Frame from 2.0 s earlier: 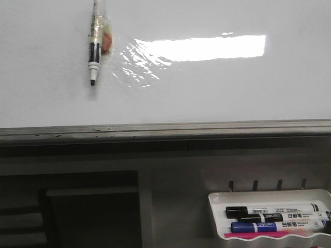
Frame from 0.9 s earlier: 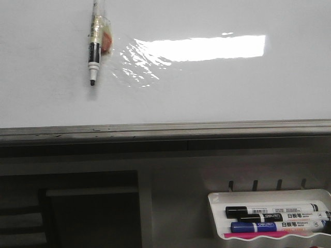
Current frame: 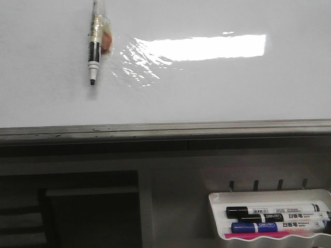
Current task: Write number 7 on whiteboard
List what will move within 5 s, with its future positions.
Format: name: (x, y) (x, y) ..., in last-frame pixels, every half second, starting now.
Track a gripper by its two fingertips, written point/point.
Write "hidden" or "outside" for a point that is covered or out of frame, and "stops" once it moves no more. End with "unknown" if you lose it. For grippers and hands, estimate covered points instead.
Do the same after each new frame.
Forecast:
black whiteboard marker with taped red magnet: (97, 38) (97, 38) (97, 38) (97, 38) (97, 38) (97, 38) (107, 38) (131, 39) (163, 53) (176, 57) (189, 61)
left gripper: outside outside outside outside (61, 32)/(18, 41) (104, 47)/(89, 28) (120, 60)/(116, 33) (130, 70)/(108, 44) (152, 91)/(115, 75) (166, 96)/(118, 92) (180, 100)/(122, 109)
right gripper: outside outside outside outside outside outside outside (324, 23)/(330, 37) (292, 13)/(303, 22) (263, 19)/(277, 34) (234, 26)/(251, 47)

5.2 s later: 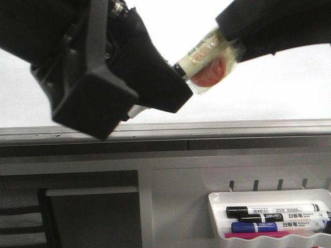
black whiteboard marker with taped red magnet: (194, 63) (216, 38) (237, 14) (243, 0) (224, 1) (206, 3) (207, 10) (221, 20) (215, 66) (218, 63) (221, 52)
left gripper: (185, 102)/(123, 116) outside outside outside outside outside outside outside outside outside (203, 86)/(159, 89)
right gripper: (222, 28)/(241, 52) outside outside outside outside (221, 0)/(228, 2) (226, 3)/(234, 7) (235, 8)/(245, 15) (228, 52)/(241, 61) (233, 41)/(247, 51) (240, 23)/(255, 34)

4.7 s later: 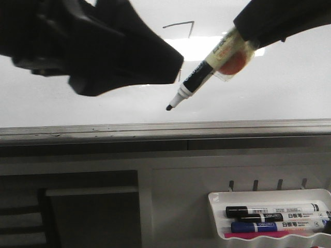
black whiteboard marker with taped red magnet: (222, 56) (220, 50) (220, 50) (219, 49) (219, 49) (204, 38) (132, 14) (72, 12) (94, 32) stops
left gripper: (179, 70)/(111, 67) (219, 97)/(191, 104) (218, 88)/(192, 105) (216, 85)/(193, 108) (214, 82)/(194, 112) (201, 67)/(180, 84) (136, 32)/(124, 24) (80, 24)/(93, 8) (104, 50)/(124, 19) (109, 52)/(125, 24) (116, 50)/(126, 22)
right gripper: (239, 29)/(253, 40) (241, 19)/(257, 29) (242, 19)/(258, 30) (241, 18)/(257, 29) (240, 16)/(256, 28) (256, 13)/(269, 21) (279, 8)/(291, 11) outside outside outside outside

